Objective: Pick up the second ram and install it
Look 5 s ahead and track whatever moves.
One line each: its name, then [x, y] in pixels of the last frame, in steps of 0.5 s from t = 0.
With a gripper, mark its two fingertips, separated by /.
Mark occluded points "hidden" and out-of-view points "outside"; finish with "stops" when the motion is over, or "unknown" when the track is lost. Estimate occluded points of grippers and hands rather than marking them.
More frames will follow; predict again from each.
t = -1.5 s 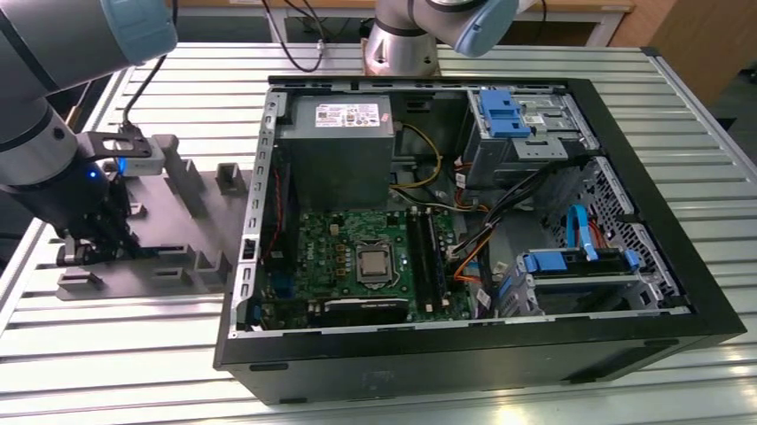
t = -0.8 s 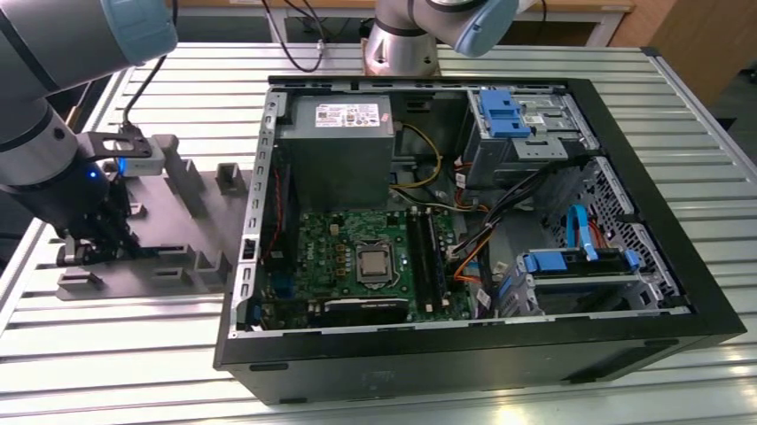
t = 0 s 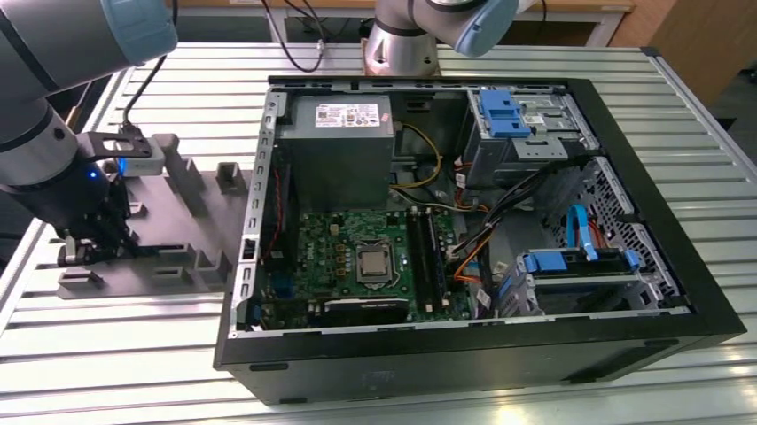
RAM stick: [129, 253] [128, 252] [128, 251] [127, 251] [124, 248] [122, 247] [121, 246] [121, 246] [119, 244] [117, 242] [115, 240]
gripper: [132, 253]/[130, 259] [131, 255]/[130, 257] [131, 255]/[130, 257] [131, 255]/[130, 257] [128, 251]/[127, 254] [124, 248]/[124, 250] [124, 247]/[123, 250] [124, 247]/[123, 250] [123, 247]/[122, 249] stops

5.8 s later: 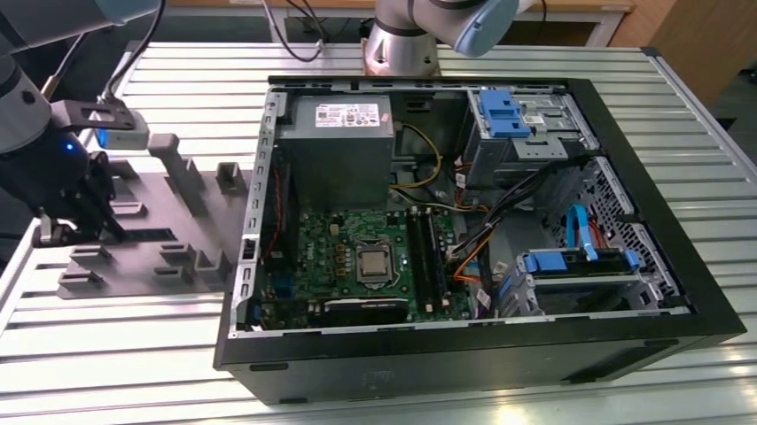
RAM stick: [112, 237] [110, 235] [108, 233] [107, 230] [105, 228] [103, 227] [102, 224] [100, 223] [99, 221] stops
gripper: [117, 240]/[116, 243] [116, 238]/[115, 241] [114, 237]/[113, 239] [112, 234]/[111, 237] [110, 232]/[109, 235] [108, 230]/[108, 233] [107, 228]/[106, 231] [105, 227]/[104, 229] [103, 225]/[102, 227] stops

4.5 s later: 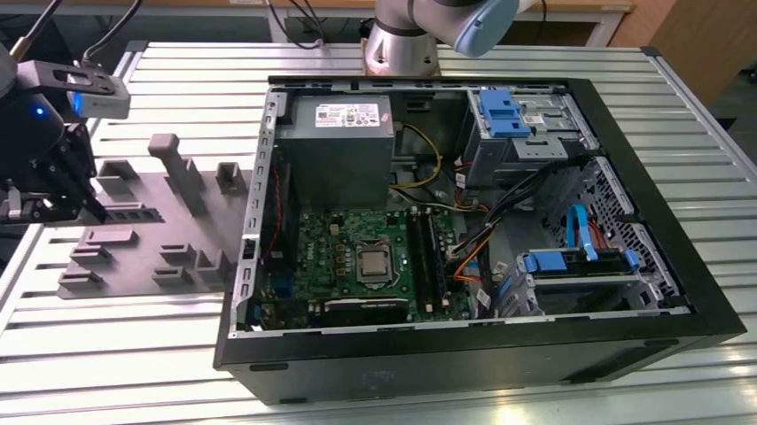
RAM stick: [97, 218] [95, 217] [94, 215] [92, 212] [88, 209] [83, 203] [79, 198] [72, 189] [67, 184] [61, 178] [53, 169]
gripper: [101, 222]/[100, 225] [100, 221]/[98, 223] [98, 219]/[97, 222] [96, 217]/[95, 220] [93, 213]/[92, 216] [88, 209]/[87, 211] [83, 203]/[82, 206] [78, 197]/[77, 200] [73, 191]/[71, 194] [67, 185]/[66, 188] [62, 179]/[60, 182]

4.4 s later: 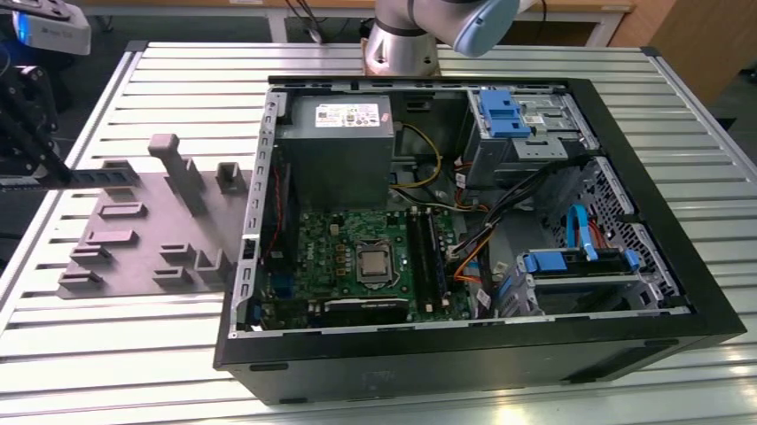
RAM stick: [63, 179] [54, 171] [46, 162] [38, 153] [29, 144] [27, 140] [29, 139] [31, 138] [33, 136] [38, 136] [46, 136]
gripper: [68, 186]/[67, 189] [63, 181]/[62, 184] [57, 174]/[55, 177] [49, 165]/[47, 168] [40, 156]/[38, 159] [32, 147]/[30, 150] [31, 146]/[29, 149] [31, 145]/[29, 148] [38, 146]/[36, 149] [45, 146]/[43, 149] [53, 146]/[51, 149]

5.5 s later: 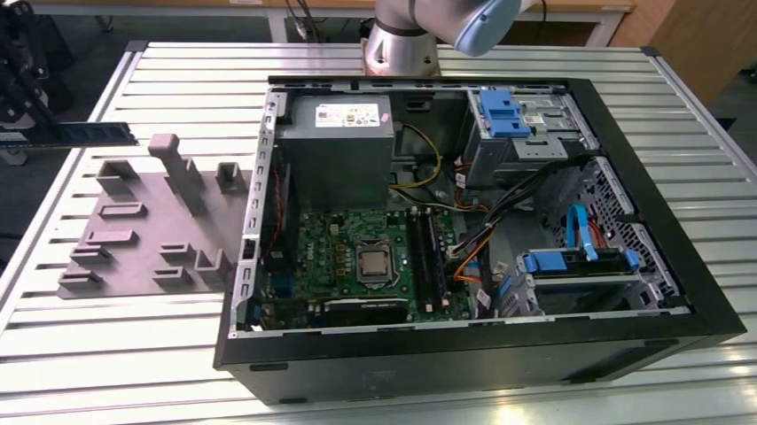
RAM stick: [53, 136] [62, 136] [69, 136] [73, 136] [78, 136] [83, 136] [91, 135] [101, 135] [112, 135] [130, 135] [147, 134]
gripper: [60, 145]/[59, 149] [68, 145]/[66, 148] [74, 145]/[72, 148] [78, 145]/[76, 148] [82, 145]/[80, 148] [88, 145]/[87, 148] [94, 145]/[93, 148] [103, 145]/[101, 148] [114, 145]/[113, 148] [128, 145]/[127, 148] [147, 145]/[145, 148]

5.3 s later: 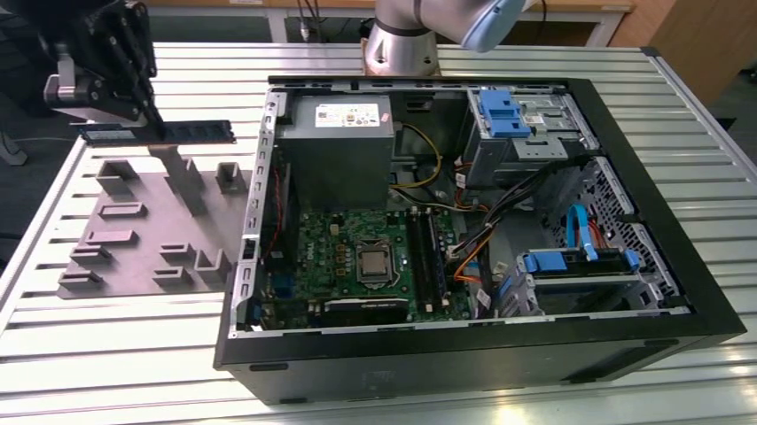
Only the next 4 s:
RAM stick: [157, 133] [182, 133] [203, 132] [218, 132] [234, 132] [251, 131] [267, 131] [283, 131] [299, 131]
gripper: [157, 145]/[156, 148] [182, 145]/[181, 148] [203, 145]/[203, 147] [218, 144]/[217, 147] [234, 144]/[233, 147] [250, 144]/[249, 147] [265, 144]/[265, 147] [280, 144]/[280, 147] [296, 144]/[295, 147]

